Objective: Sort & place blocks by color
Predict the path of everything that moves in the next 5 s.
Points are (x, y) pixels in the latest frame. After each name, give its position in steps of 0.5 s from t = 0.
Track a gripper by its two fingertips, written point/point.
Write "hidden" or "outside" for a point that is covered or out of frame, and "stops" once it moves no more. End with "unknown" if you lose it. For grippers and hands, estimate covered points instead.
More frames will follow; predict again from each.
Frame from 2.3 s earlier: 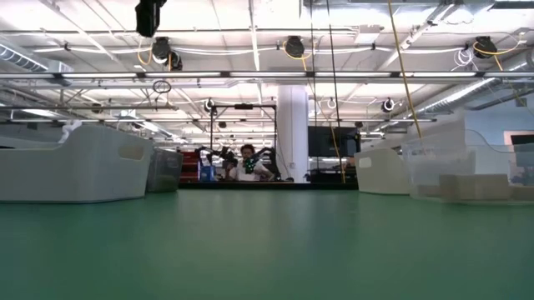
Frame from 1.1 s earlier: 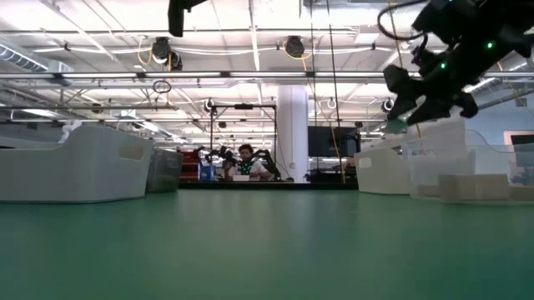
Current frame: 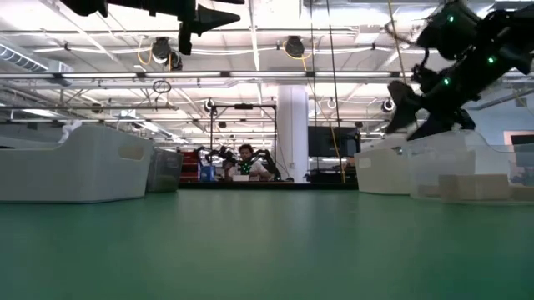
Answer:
robot's left gripper: (241, 16)/(245, 1) (241, 16)/(245, 0) (244, 8)/outside outside outside outside outside outside outside outside outside
robot's right gripper: (387, 130)/(405, 137) (346, 49)/(355, 67) (366, 69)/(370, 92) outside outside outside outside outside (455, 53)/(463, 83) outside outside

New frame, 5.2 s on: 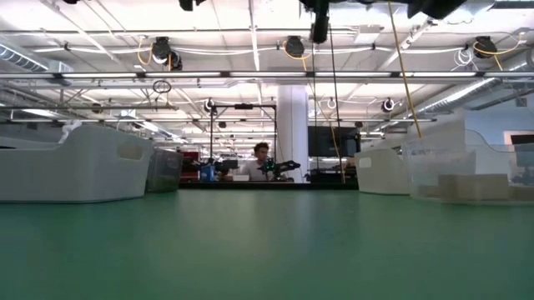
robot's left gripper: outside outside outside outside outside outside (250, 12)/(252, 6) (178, 75)/(181, 73) (139, 132)/(145, 132) (131, 142)/(140, 141) (141, 126)/(155, 120)
robot's right gripper: outside outside outside outside outside outside (289, 0)/(292, 35) (331, 24)/(338, 49) (348, 34)/(358, 56) (348, 35)/(358, 57) (353, 36)/(361, 58)

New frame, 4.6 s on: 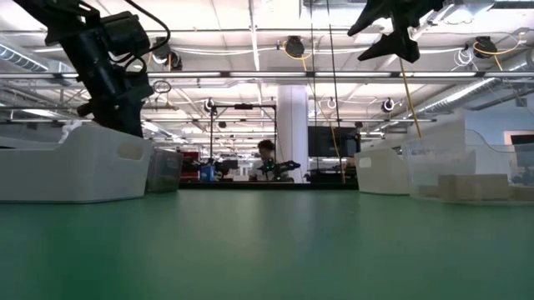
robot's left gripper: (130, 142)/(141, 141) (149, 112)/(161, 103) (135, 37)/(139, 21) (127, 15)/outside (144, 33)/(141, 14) (153, 52)/(149, 32) (154, 62)/(148, 41) (152, 70)/(146, 50) (148, 67)/(142, 46) (147, 61)/(140, 40) (150, 57)/(143, 41)
robot's right gripper: (348, 35)/(358, 57) (357, 36)/(365, 57) (370, 42)/(379, 59) (352, 69)/(361, 88) (355, 78)/(360, 100) (361, 90)/(366, 112) (370, 113)/(377, 134) (376, 123)/(383, 144) (377, 124)/(383, 144) (377, 125)/(383, 142) (382, 141)/(390, 153)

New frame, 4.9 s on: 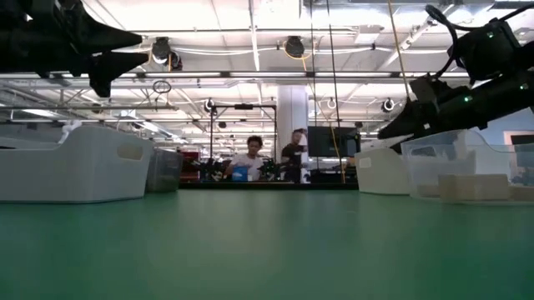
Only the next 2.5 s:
robot's right gripper: (380, 138)/(389, 151) (379, 135)/(385, 141) (379, 135)/(382, 135) stops

